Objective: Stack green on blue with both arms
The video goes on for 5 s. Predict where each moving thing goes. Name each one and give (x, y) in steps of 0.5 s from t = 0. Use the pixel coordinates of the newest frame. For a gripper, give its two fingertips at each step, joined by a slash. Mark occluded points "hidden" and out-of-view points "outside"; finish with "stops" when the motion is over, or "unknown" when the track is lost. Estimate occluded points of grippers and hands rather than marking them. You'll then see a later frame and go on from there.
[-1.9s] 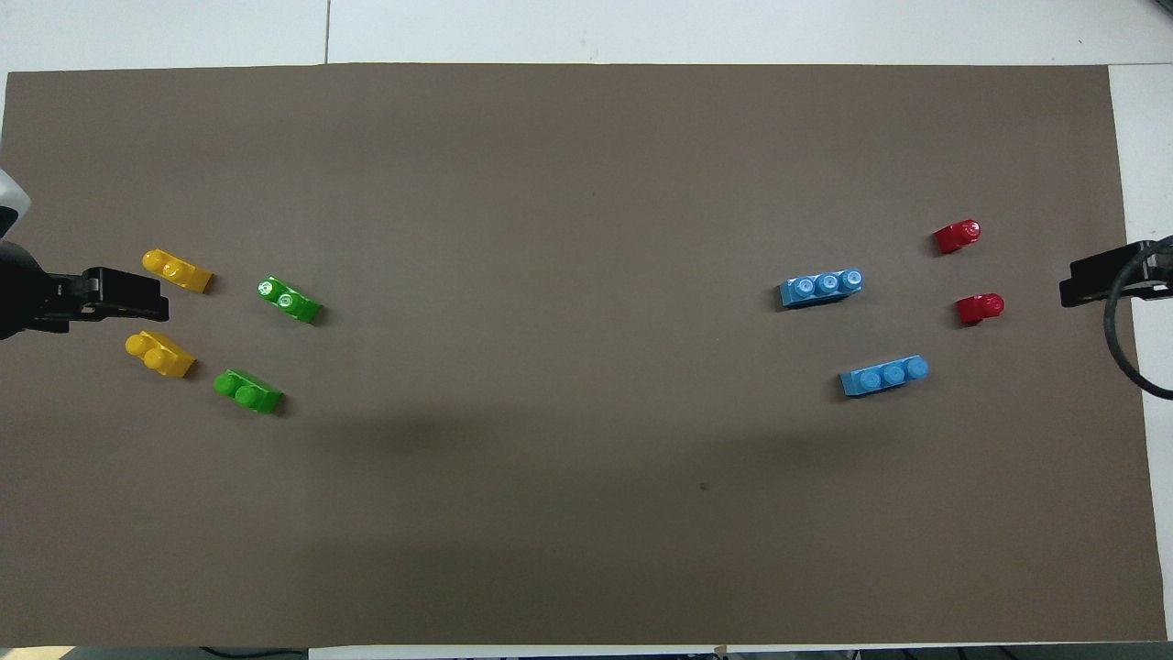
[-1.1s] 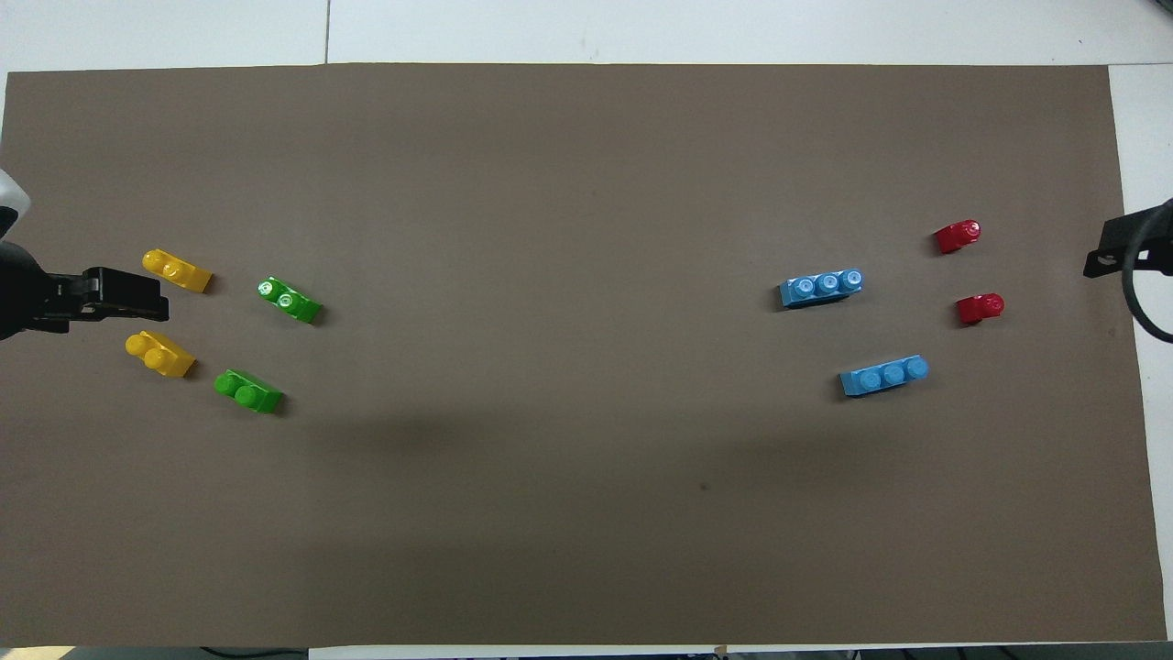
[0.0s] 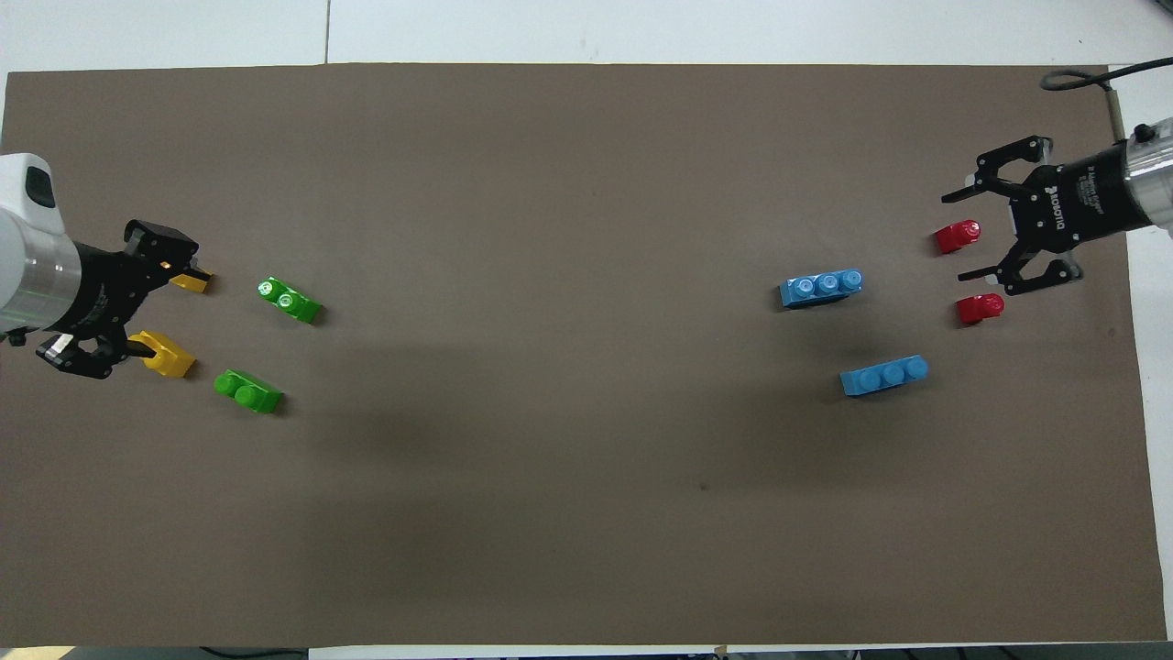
green brick: (290, 299) (290, 299) (290, 299) (290, 299) (290, 299) (290, 299) (290, 299) (293, 299) (277, 285) (248, 269) (276, 269)
long blue brick: (821, 288) (821, 288) (821, 288) (821, 288) (821, 288) (821, 288) (821, 288) (821, 288) (821, 289) (802, 291) (695, 268)
robot's left gripper: (193, 275)/(142, 345) (243, 254)/(203, 319) (258, 253)/(222, 313) (275, 258)/(242, 315) (283, 265)/(252, 321) (288, 263)/(258, 320) (292, 270)/(265, 319) (296, 285)/(285, 305) (274, 264)/(263, 285) (244, 255)/(236, 281) (275, 258)/(271, 285)
robot's right gripper: (966, 273)/(950, 202) (893, 305)/(876, 243) (879, 320)/(860, 262) (872, 310)/(856, 253) (854, 314)/(837, 258) (850, 315)/(835, 259) (847, 314)/(833, 264) (849, 314)/(836, 263) (848, 312)/(837, 268) (838, 296)/(832, 273) (729, 277)/(727, 250)

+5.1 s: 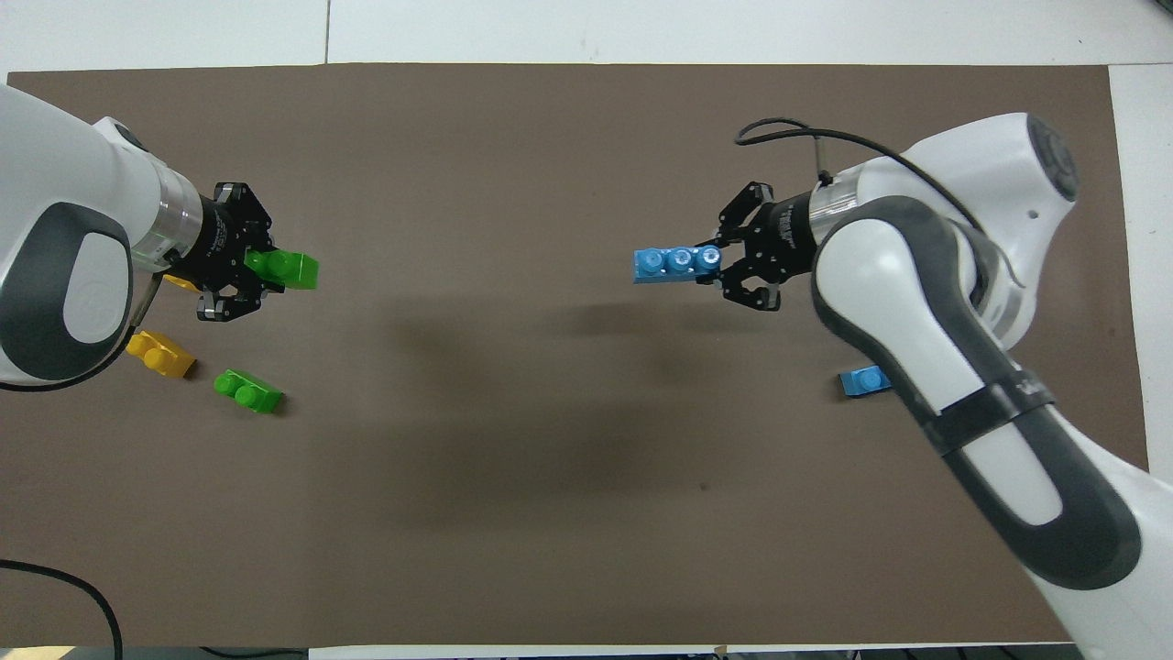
green brick: (280, 269) (298, 269) (381, 282) (452, 305) (506, 324) (530, 327) (543, 326) stops
long blue brick: (676, 264) (565, 303) (555, 315) (566, 322) stops
robot's left gripper: (277, 257)/(274, 284) (290, 257)/(288, 285) (372, 271)/(371, 299) (447, 295)/(447, 323) (495, 314)/(496, 341) (522, 314)/(524, 340) (535, 317)/(538, 341) (535, 311)/(538, 335) (538, 310)/(540, 334) (539, 312)/(540, 335) (522, 293)/(524, 357)
robot's right gripper: (699, 278)/(697, 251) (588, 315)/(587, 289) (582, 327)/(582, 303) (593, 333)/(594, 309) (592, 339)/(593, 316) stops

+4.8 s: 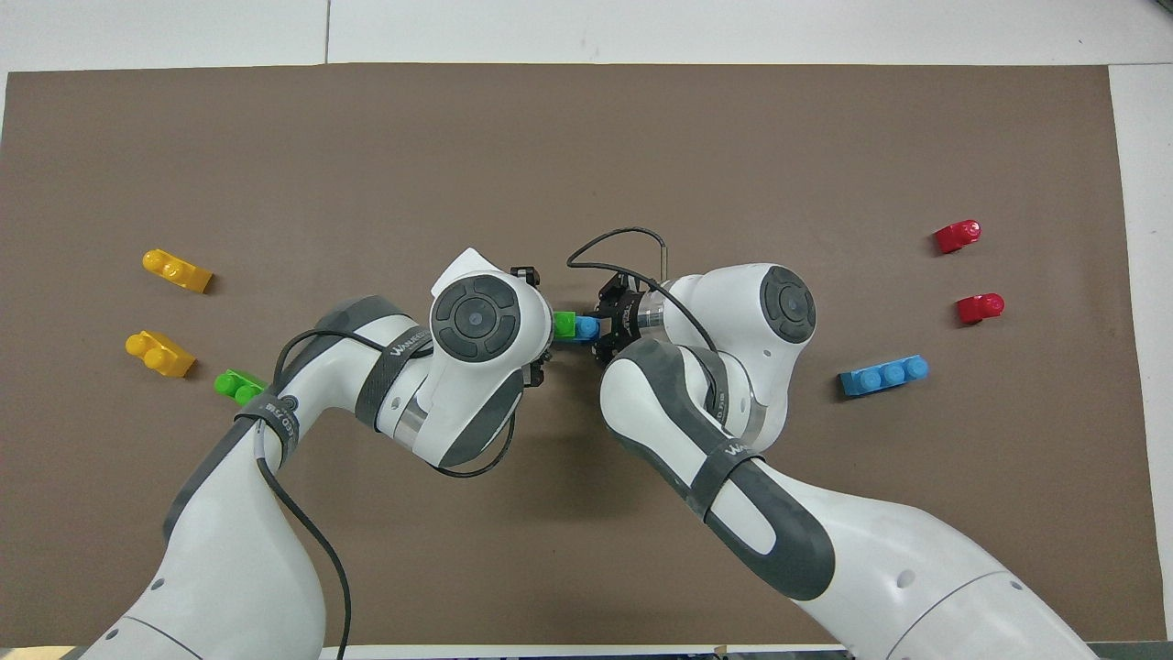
robot's left gripper: (534, 302)/(537, 350) (492, 296)/(490, 368) (401, 270)/(382, 345) (249, 258)/(197, 324) (176, 283)/(91, 314) (166, 285)/(74, 309) (171, 287)/(79, 300) (170, 288)/(78, 293) (181, 283)/(92, 294) stops
robot's right gripper: (588, 340)/(589, 317) (590, 343)/(591, 314) (600, 358)/(605, 296) (661, 329)/(670, 267) (772, 312)/(764, 241) (895, 311)/(852, 238) (1026, 313)/(945, 278) (1065, 306)/(972, 298) (1068, 305)/(973, 300) (1077, 311)/(980, 308) (1078, 311)/(981, 308)

